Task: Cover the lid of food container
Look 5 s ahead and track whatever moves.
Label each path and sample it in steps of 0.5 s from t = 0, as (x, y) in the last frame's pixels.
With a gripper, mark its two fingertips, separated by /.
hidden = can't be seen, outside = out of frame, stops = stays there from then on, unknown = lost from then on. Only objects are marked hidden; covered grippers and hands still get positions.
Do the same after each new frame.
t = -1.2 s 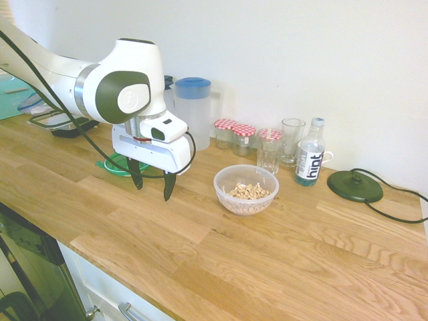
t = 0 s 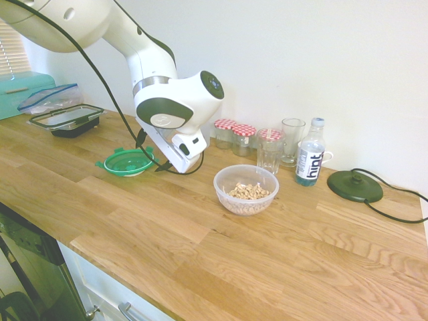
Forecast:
green lid with white handle: (127, 162) (127, 162) (127, 162) (127, 162) (123, 161) (122, 159) (124, 150) (156, 129) (216, 123) (262, 131) (265, 145)
gripper: (159, 169)/(142, 148) (146, 175)/(132, 154) (146, 171)/(134, 150) (146, 172)/(135, 153) (143, 168)/(138, 159) (142, 164)/(141, 163) (142, 151)/(141, 150) (175, 109)/(173, 108) (241, 94)/(239, 94) (269, 98)/(267, 100) (267, 112)/(267, 114)

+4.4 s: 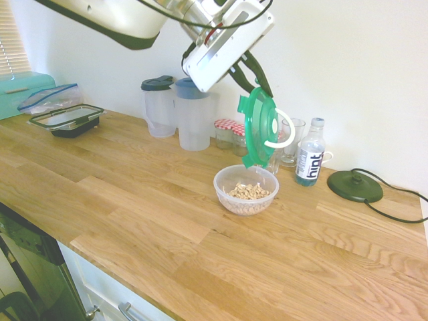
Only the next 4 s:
green lid with white handle: (261, 128) (265, 142) (268, 156) (258, 165) (253, 164) (252, 166) (249, 168) (246, 172) (244, 178)
gripper: (268, 93)/(266, 95) (272, 111)/(271, 113) (257, 125)/(256, 127) (245, 136)/(245, 138) (241, 136)/(241, 138) (240, 138)/(240, 140) (239, 141)/(238, 143) (238, 140)/(236, 150) (239, 143)/(228, 159)

